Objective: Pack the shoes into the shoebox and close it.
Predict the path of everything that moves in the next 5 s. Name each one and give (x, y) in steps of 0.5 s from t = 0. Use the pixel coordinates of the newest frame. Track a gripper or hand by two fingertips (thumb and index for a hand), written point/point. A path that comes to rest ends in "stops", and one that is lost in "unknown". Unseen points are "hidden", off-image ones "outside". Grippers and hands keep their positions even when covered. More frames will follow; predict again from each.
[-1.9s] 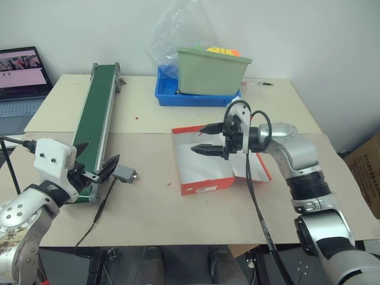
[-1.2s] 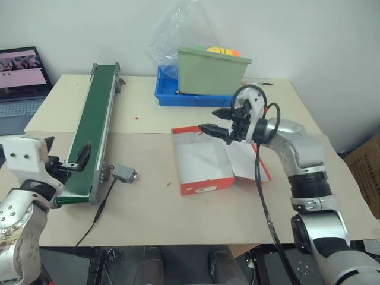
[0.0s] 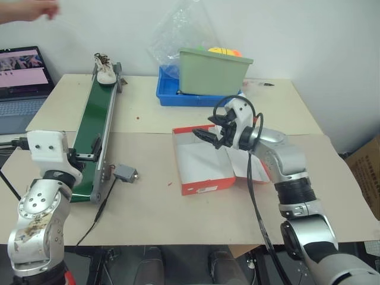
white and brown shoe: (105, 70) (102, 83) (98, 100) (93, 119) (90, 133) (103, 95) (166, 98) (171, 102) (176, 114) stops
left gripper: (62, 133)/(100, 136) (48, 137)/(87, 139) (47, 139)/(84, 142) (60, 134)/(93, 138) (76, 137)/(98, 140) (89, 104)/(107, 104) (151, 107)/(167, 109) (156, 113)/(172, 113) (163, 122)/(178, 123) (164, 123)/(178, 124) (165, 124)/(179, 126)
right gripper: (192, 131)/(208, 118) (182, 134)/(198, 120) (170, 144)/(182, 125) (168, 148)/(179, 129) (169, 148)/(181, 129) (169, 138)/(184, 126) (176, 108)/(189, 107) (177, 101)/(188, 102) (181, 90)/(187, 99) (183, 90)/(188, 99) (185, 91)/(190, 99)

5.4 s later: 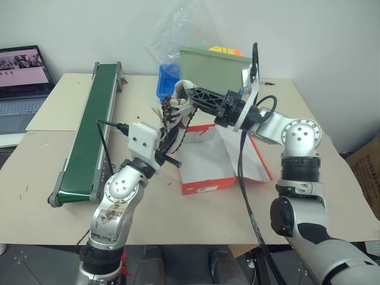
white and brown shoe: (178, 115) (183, 111) (182, 106) (190, 111) (197, 121) (217, 139) (226, 152) (218, 156) (210, 157) stops
red shoebox with hinged lid: (215, 159) (215, 159) (215, 159) (215, 159) (215, 159) (225, 155) (229, 155) (224, 159) (221, 162) stops
left gripper: (165, 125)/(179, 127) (169, 122)/(183, 122) (166, 116)/(182, 119) (132, 110)/(160, 116) (123, 118)/(155, 125) (129, 126)/(161, 132) (132, 131)/(164, 136) (131, 127)/(163, 133) (120, 123)/(152, 129) (80, 129)/(115, 131) (41, 134)/(78, 133)
right gripper: (186, 91)/(191, 99) (185, 89)/(189, 95) (183, 91)/(186, 95) (188, 98)/(191, 100) (192, 109)/(196, 107) (210, 129)/(213, 126) (218, 142)/(220, 138) (210, 135)/(218, 128) (198, 115)/(215, 103) (182, 120)/(197, 104) (166, 125)/(179, 106)

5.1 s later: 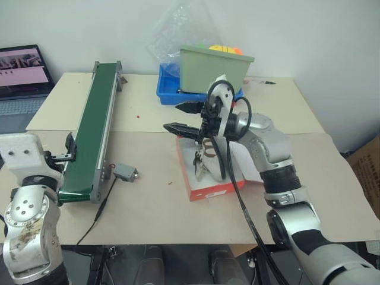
white and brown shoe: hidden (36, 32) (101, 63) (96, 77) (93, 93) (88, 111) (82, 131) (85, 126) (127, 89) (151, 85) (167, 92)
left gripper: (33, 135)/(71, 133) (27, 137)/(65, 135) (31, 137)/(69, 137) (43, 142)/(80, 142) (47, 144)/(80, 145) (55, 142)/(86, 143) (61, 142)/(90, 142) (68, 132)/(89, 130) (107, 93)/(129, 91) (130, 89)/(153, 89) (149, 96)/(169, 97)
right gripper: (163, 126)/(175, 106) (163, 132)/(174, 112) (166, 135)/(178, 116) (165, 134)/(178, 115) (162, 143)/(174, 124) (163, 147)/(174, 128) (165, 147)/(176, 128) (166, 145)/(178, 126) (183, 88)/(190, 92) (188, 75)/(193, 84) (188, 76)/(193, 84)
human hand: outside (33, 15)/(24, 23) (82, 32)/(92, 33) outside outside outside outside outside outside outside outside

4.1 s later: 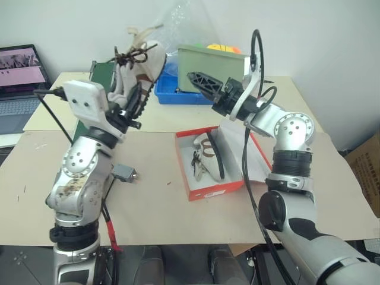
white and brown shoe: (138, 80) (154, 87) (170, 93) (177, 96) (190, 118) (199, 155) (197, 165) (199, 167) stops
left gripper: (116, 84)/(140, 83) (134, 91)/(156, 90) (152, 97)/(172, 98) (157, 99)/(184, 104) (120, 95)/(149, 100) (113, 97)/(143, 102) (111, 97)/(141, 102) (123, 95)/(153, 104) (157, 110)/(179, 125) (166, 131)/(178, 153) (164, 138)/(172, 163)
right gripper: (188, 74)/(194, 83) (188, 75)/(193, 84) (188, 76)/(193, 84) (188, 80)/(192, 86) (198, 101)/(201, 103) (202, 140)/(205, 136) (193, 152)/(199, 144) (177, 126)/(191, 113) (220, 158)/(226, 153) (245, 208)/(249, 206) (249, 184)/(252, 182)

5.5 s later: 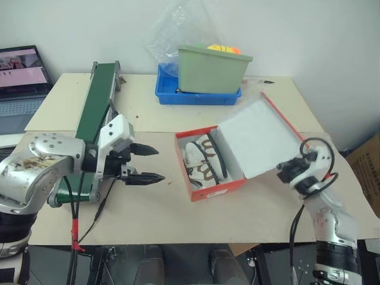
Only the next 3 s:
red shoebox with hinged lid: (234, 150) (212, 160) (200, 159) (199, 159) (202, 159) stops
left gripper: (159, 153)/(165, 178) (163, 153)/(169, 178) (155, 159)/(163, 184) (148, 161)/(159, 185) (144, 159)/(158, 182) (142, 154)/(157, 175) (141, 144)/(158, 165)
right gripper: (277, 168)/(280, 164) (226, 163)/(229, 161) (202, 162)/(205, 160) (196, 155)/(199, 152) (193, 141)/(196, 138) (203, 151)/(207, 141) (212, 163)/(220, 140)

